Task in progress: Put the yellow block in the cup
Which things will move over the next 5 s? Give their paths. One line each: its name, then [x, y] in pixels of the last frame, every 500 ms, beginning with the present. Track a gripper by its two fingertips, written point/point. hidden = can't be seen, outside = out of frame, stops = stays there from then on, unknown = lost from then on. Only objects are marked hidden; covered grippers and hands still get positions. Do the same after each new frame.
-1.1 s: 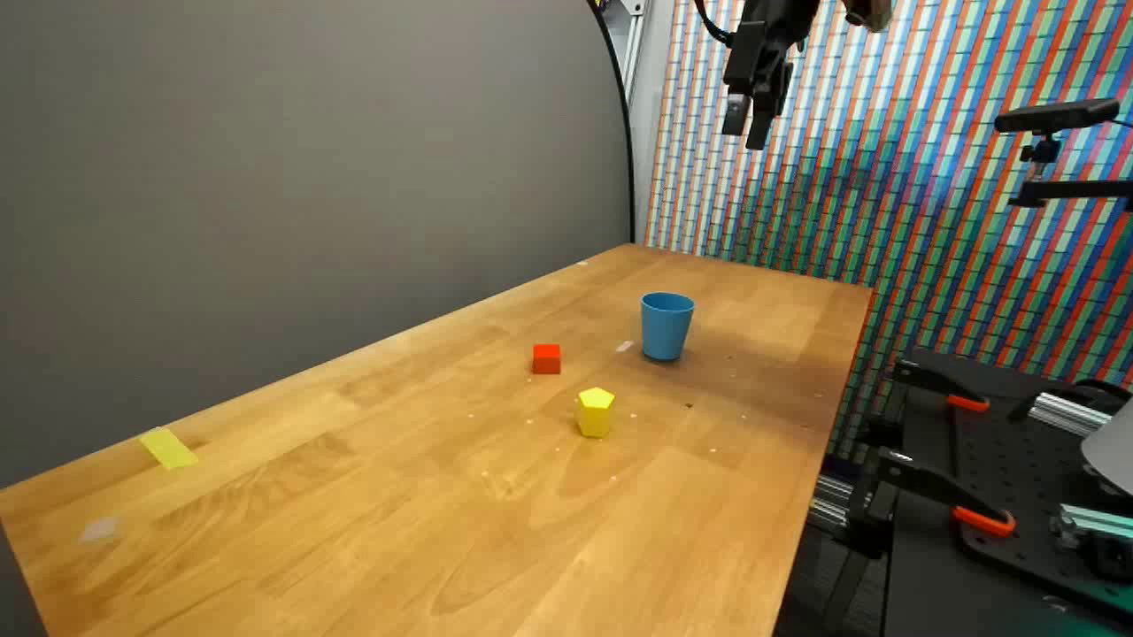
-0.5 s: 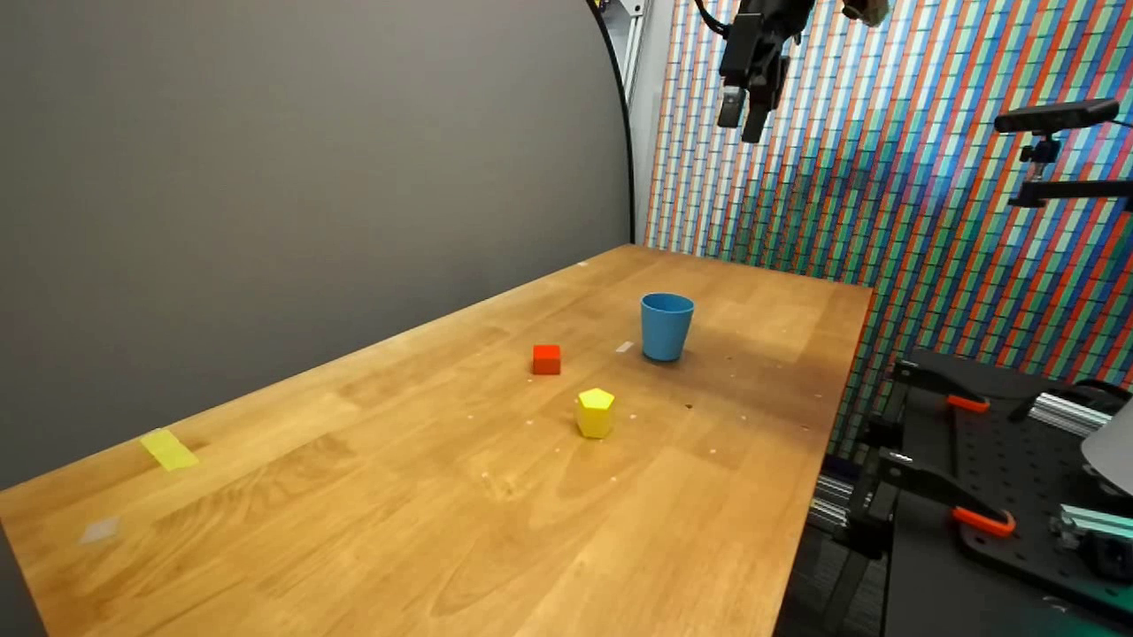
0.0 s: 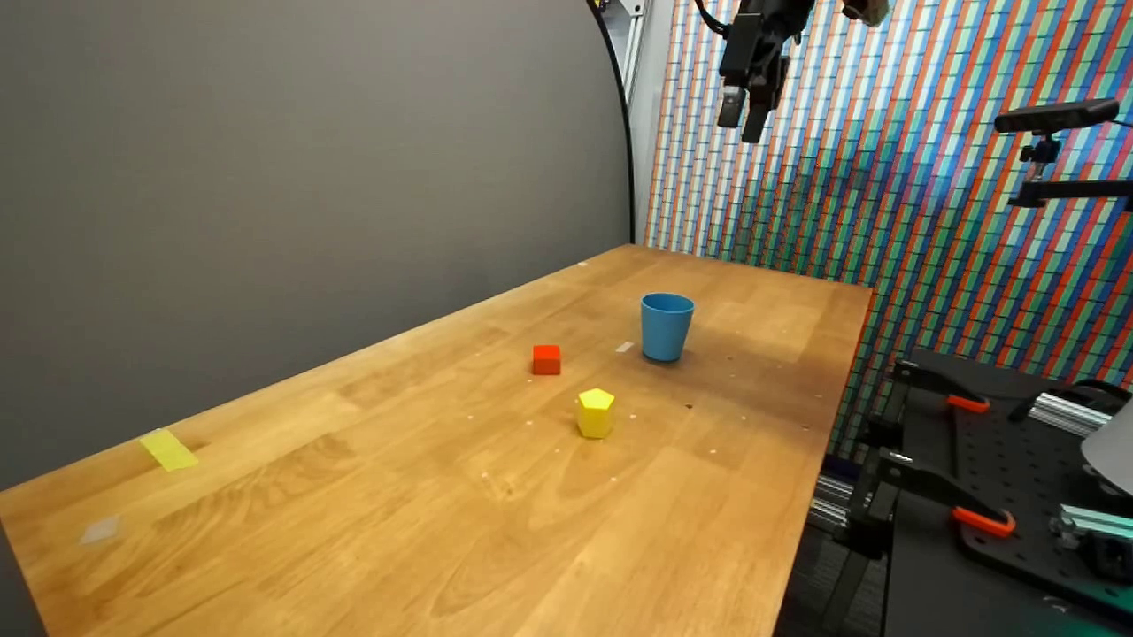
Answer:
yellow block: [595, 412] [595, 412] [595, 412] [595, 412] [595, 412] [595, 412] [597, 412] [607, 414] [618, 419] stops
gripper: [749, 143]/[729, 130] [728, 143]/[697, 131] [642, 174]/[595, 172] [629, 242]/[577, 255] [633, 317]/[580, 338] [620, 372]/[563, 395] [599, 392]/[546, 413] [601, 408]/[582, 418] [606, 415]/[602, 417] [622, 389]/[590, 407] [661, 400]/[607, 435]

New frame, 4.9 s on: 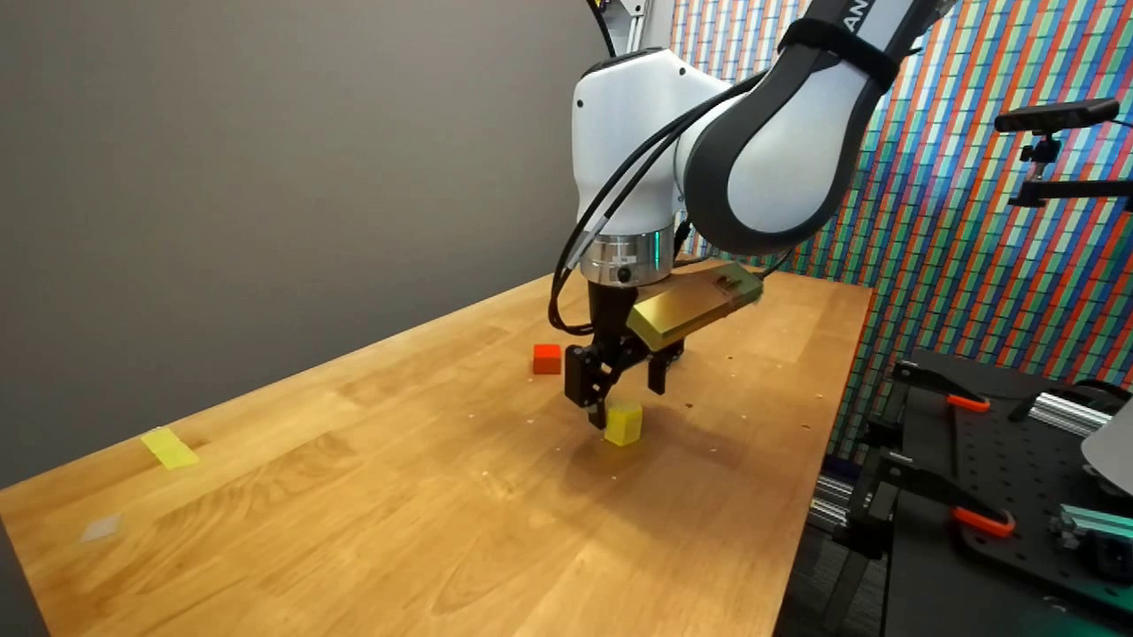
yellow block: [623, 421] [618, 418] [613, 401] [605, 287] [636, 248] [662, 250] [674, 277] [680, 292] hidden hidden hidden
gripper: [652, 392]/[599, 424] [644, 422]/[608, 445] [625, 412]/[600, 427] [608, 294]/[583, 301] [648, 246]/[622, 251] [680, 260]/[653, 264] [696, 300]/[668, 304] [684, 296]/[656, 300] [685, 289]/[646, 292] [689, 287]/[633, 293] [697, 256]/[652, 268]

